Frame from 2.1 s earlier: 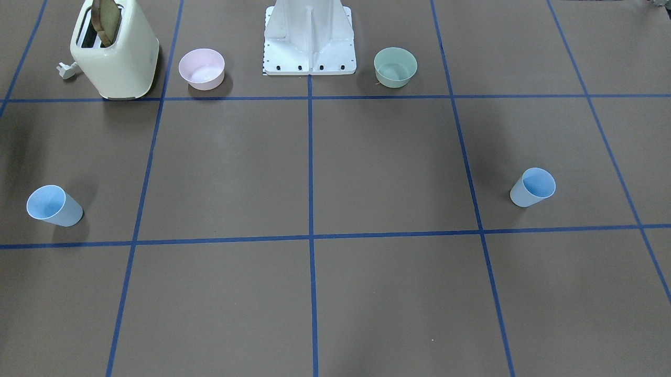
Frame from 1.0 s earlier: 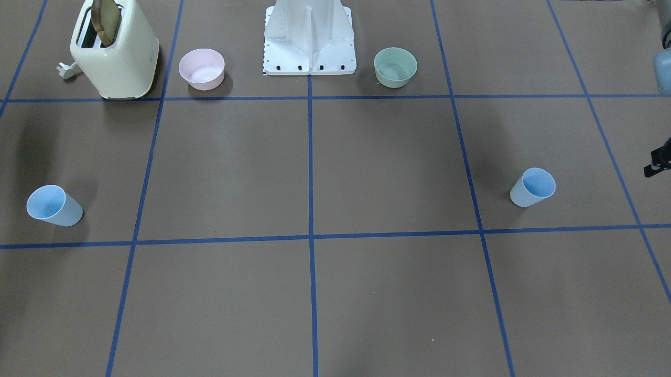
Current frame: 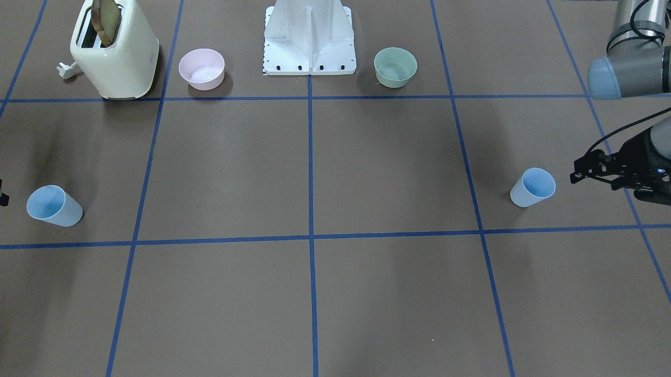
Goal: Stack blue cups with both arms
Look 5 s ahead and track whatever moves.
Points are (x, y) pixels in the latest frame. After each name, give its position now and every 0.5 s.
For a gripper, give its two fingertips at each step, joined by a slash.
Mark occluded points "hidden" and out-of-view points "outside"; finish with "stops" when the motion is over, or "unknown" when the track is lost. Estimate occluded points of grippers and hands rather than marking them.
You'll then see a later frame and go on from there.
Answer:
light blue cup: (533, 187) (533, 187) (533, 187) (517, 186) (483, 184) (449, 182) (417, 178) (388, 172) (362, 167) (339, 164) (318, 162)
robot's left gripper: (610, 187)/(572, 180) (581, 185)/(547, 178) (562, 184)/(541, 180) (546, 183)/(539, 181) (531, 181)/(530, 180) (492, 183)/(491, 183) (429, 172)/(428, 172) (407, 168)/(407, 168) (378, 161)/(377, 161) (350, 157)/(348, 157) (335, 156)/(334, 156)
robot's right gripper: (7, 201)/outside (17, 188)/outside (29, 186)/outside (39, 185)/outside (50, 187)/(7, 200) (49, 189)/(9, 201) (48, 192)/(11, 204) (50, 199)/(14, 211) (49, 202)/(15, 213) (42, 204)/(22, 210) (35, 206)/(29, 208)

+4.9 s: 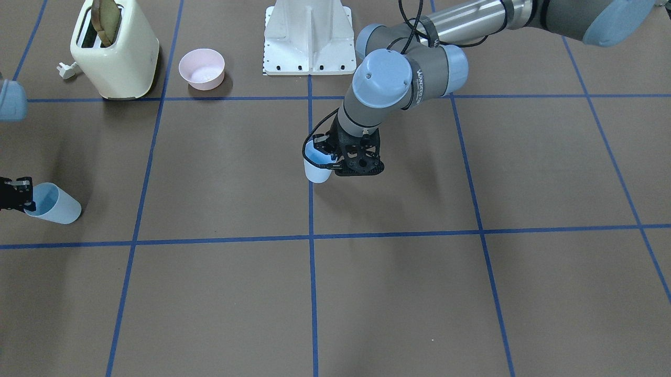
light blue cup: (53, 203) (56, 205) (65, 200) (84, 193) (152, 178) (218, 163) (272, 152) (307, 149) (318, 154) (318, 158) (318, 163)
robot's left gripper: (335, 156)/(334, 156) (333, 158)/(332, 158) (332, 160)/(327, 160) (348, 159)/(316, 158) (399, 167)/(363, 165) (464, 179)/(425, 171) (513, 188)/(474, 176) (522, 192)/(485, 180) stops
robot's right gripper: (36, 206)/(29, 208) (37, 208)/(35, 208) (40, 207)/(39, 208) (55, 197)/(53, 197) (124, 182)/(122, 182) (201, 164)/(200, 164) (258, 150)/(257, 150) (292, 145)/(291, 145) (303, 153)/(301, 153) (303, 155)/(302, 155) (308, 154)/(296, 155)

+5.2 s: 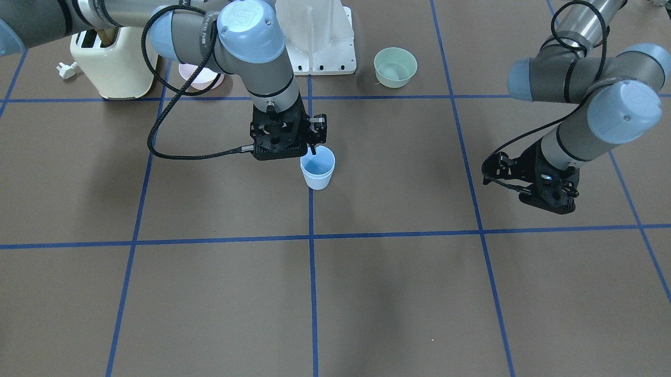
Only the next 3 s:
robot's left gripper: (523, 193)/(486, 181) (539, 196)/(500, 184) (607, 201)/(566, 186) outside/(660, 182) outside outside outside
robot's right gripper: (311, 155)/(286, 157) (257, 184)/(211, 189) (149, 226)/(96, 230) (22, 241)/outside outside outside outside

